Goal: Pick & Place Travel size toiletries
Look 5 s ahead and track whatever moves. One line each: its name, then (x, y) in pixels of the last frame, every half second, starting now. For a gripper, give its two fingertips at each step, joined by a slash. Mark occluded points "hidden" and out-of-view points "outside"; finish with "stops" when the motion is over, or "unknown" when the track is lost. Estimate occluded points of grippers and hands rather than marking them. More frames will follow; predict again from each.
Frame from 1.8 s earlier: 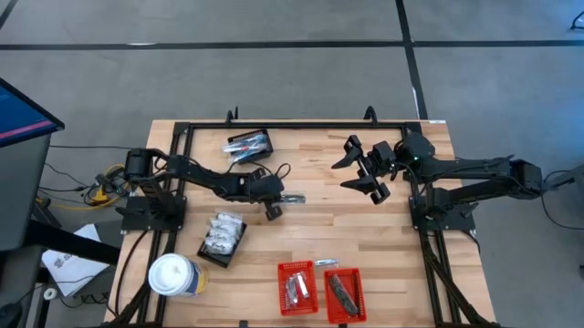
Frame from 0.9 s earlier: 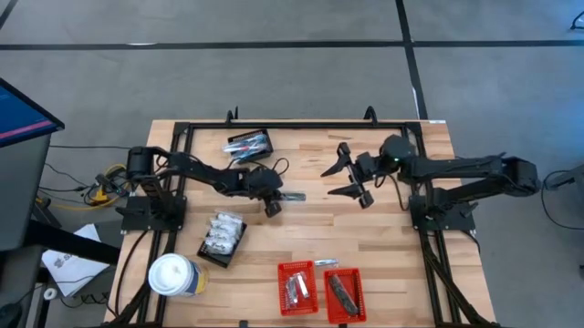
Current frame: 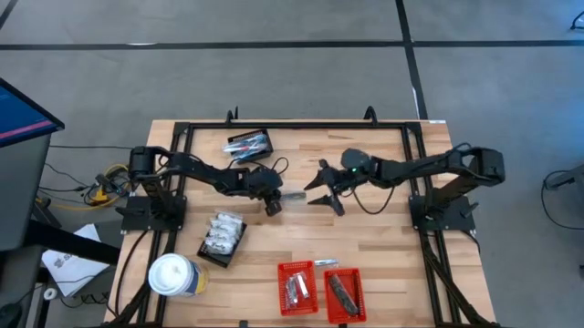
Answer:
dark wrapped comb: (289, 197) (289, 197) (289, 199) (289, 200) (289, 201) (291, 205) (305, 226) (318, 246) (336, 274) (343, 291) (353, 293)
robot's left gripper: (278, 194)/(278, 194) (278, 197)/(278, 197) (277, 201)/(277, 201) (278, 203)/(278, 203) (278, 206)/(278, 206) (280, 195)/(280, 195) (256, 180)/(256, 180) (250, 187)/(250, 187) (253, 190)/(253, 190) (253, 195)/(254, 195) (254, 196)/(254, 196)
robot's right gripper: (307, 202)/(304, 189) (301, 210)/(299, 197) (300, 206)/(300, 193) (299, 199)/(299, 186) (296, 201)/(296, 191) (298, 198)/(298, 198) (293, 192)/(293, 192) (303, 210)/(303, 210) (345, 273)/(345, 273) (344, 287)/(344, 287) (359, 288)/(359, 288)

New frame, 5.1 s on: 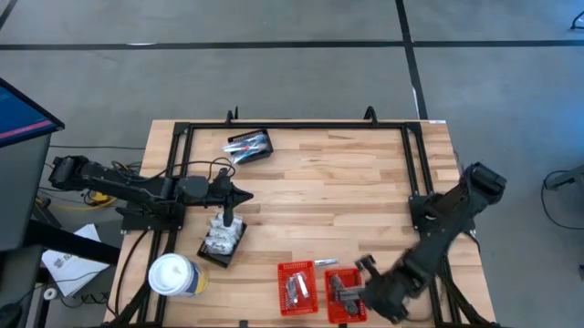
dark wrapped comb: (355, 293) (353, 294) (349, 294) (344, 294) (338, 290) (339, 289) (340, 288) (339, 290) stops
robot's right gripper: (366, 295)/(366, 295) (375, 304)/(375, 304) (371, 298)/(371, 298) (365, 295)/(365, 295) (349, 285)/(349, 285) (353, 254)/(353, 254) (359, 275)/(359, 275) (356, 275)/(356, 275) (353, 277)/(353, 277) (355, 273)/(355, 273) (359, 270)/(359, 270)

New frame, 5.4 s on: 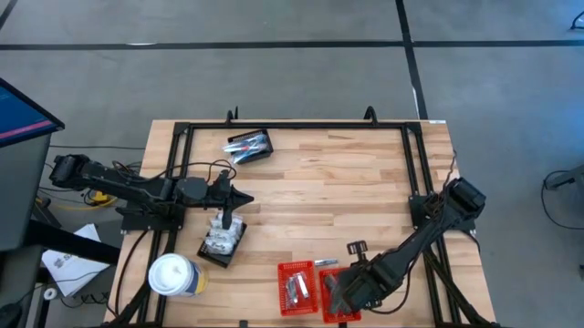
robot's left gripper: (254, 199)/(254, 199) (279, 223)/(279, 223) (312, 240)/(312, 241) (324, 252)/(321, 261) (318, 254)/(313, 262) (328, 255)/(322, 260) (323, 266)/(323, 266) (323, 267)/(323, 267) (326, 239)/(326, 239) (274, 214)/(274, 214) (257, 222)/(257, 222)
robot's right gripper: (355, 274)/(355, 274) (343, 245)/(343, 245) (338, 236)/(338, 236) (340, 235)/(340, 235) (339, 239)/(339, 239) (338, 235)/(338, 234) (341, 239)/(341, 239) (351, 224)/(351, 224) (344, 234)/(344, 234) (327, 248)/(327, 248) (321, 260)/(321, 260)

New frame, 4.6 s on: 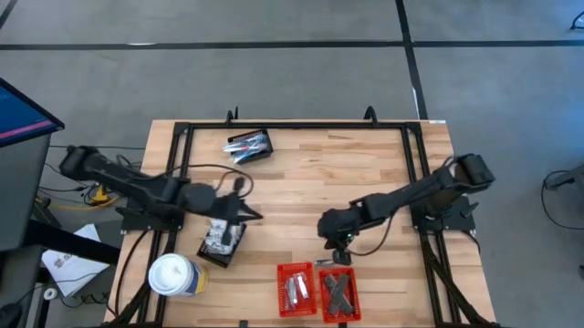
robot's left gripper: (265, 216)/(265, 216) (258, 223)/(258, 223) (258, 227)/(258, 227) (258, 227)/(258, 227) (258, 229)/(258, 229) (256, 235)/(256, 235) (255, 237)/(255, 237) (255, 237)/(255, 237) (254, 240)/(254, 240) (252, 244)/(252, 244) (251, 247)/(251, 247)
robot's right gripper: (326, 249)/(326, 249) (322, 262)/(322, 262) (323, 265)/(323, 265) (323, 260)/(323, 260) (317, 240)/(317, 240) (321, 240)/(326, 230) (323, 239)/(331, 225) (326, 231)/(326, 229) (304, 267)/(303, 265) (302, 277)/(300, 276) (299, 280)/(296, 278)

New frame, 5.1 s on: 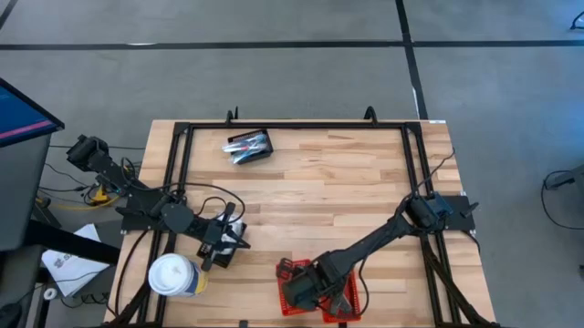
robot's left gripper: (251, 247)/(251, 247) (251, 247)/(251, 247) (250, 248)/(250, 248) (250, 249)/(250, 249) (250, 250)/(250, 250) (250, 249)/(250, 249) (252, 251)/(252, 251) (249, 253)/(249, 253) (223, 214)/(223, 214) (215, 214)/(215, 214) (228, 201)/(228, 201)
robot's right gripper: (300, 280)/(296, 279) (302, 285)/(297, 281) (316, 273)/(311, 268) (326, 241)/(325, 238) (338, 200)/(338, 200) (357, 187)/(357, 187) (366, 190)/(366, 190) stops

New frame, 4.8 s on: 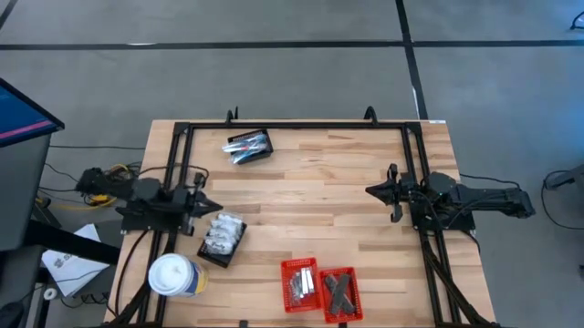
robot's left gripper: (223, 208)/(223, 208) (230, 196)/(230, 196) stops

